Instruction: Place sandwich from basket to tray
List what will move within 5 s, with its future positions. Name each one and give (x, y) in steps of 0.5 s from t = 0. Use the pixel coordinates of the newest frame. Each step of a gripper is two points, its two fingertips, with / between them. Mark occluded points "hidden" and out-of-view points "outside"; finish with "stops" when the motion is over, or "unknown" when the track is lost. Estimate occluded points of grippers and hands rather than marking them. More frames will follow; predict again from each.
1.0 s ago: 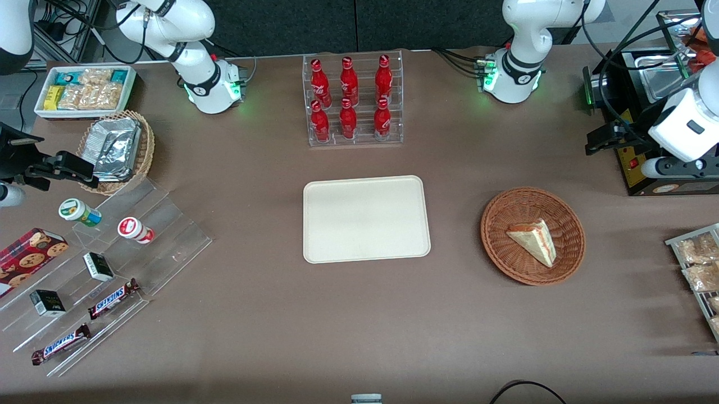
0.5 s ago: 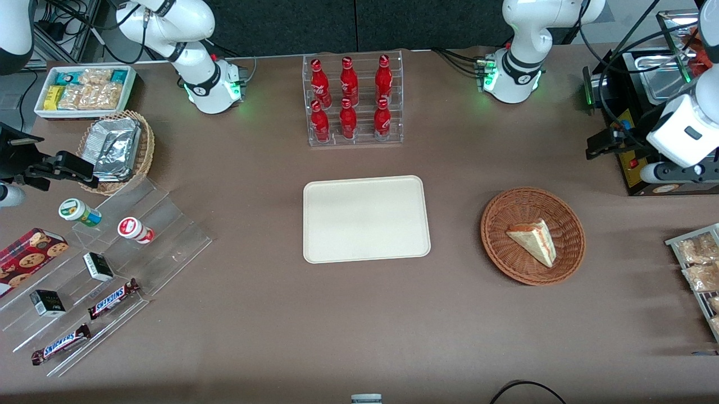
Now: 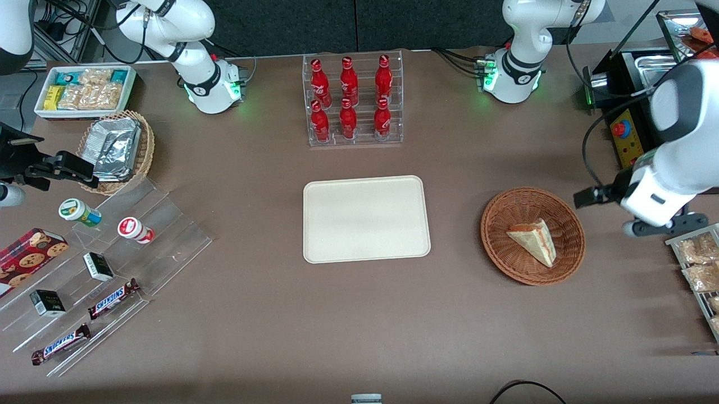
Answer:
triangular sandwich: (535, 240) (535, 240) (535, 240) (535, 240) (535, 241) (533, 234) (489, 224) (437, 218) (406, 215) (374, 212) (364, 211)
gripper: (578, 206)/(616, 199) (557, 236)/(581, 216) (535, 238)/(556, 218) (529, 242)/(549, 223) (532, 237)/(540, 230) (540, 227)/(544, 223) (488, 207)/(493, 205) (401, 198)/(406, 197) (364, 195)/(369, 195) (362, 200)/(367, 200) (352, 201)/(378, 200)

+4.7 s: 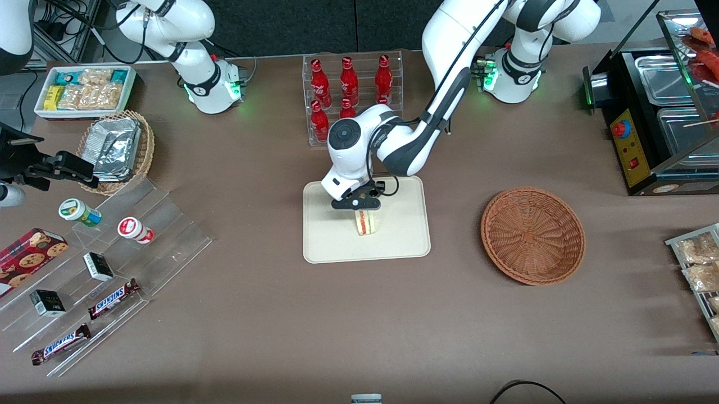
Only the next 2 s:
gripper: (359, 200)/(370, 200) (357, 200)/(388, 197) (399, 196)/(436, 186) (476, 187)/(516, 177) (550, 172)/(593, 168)

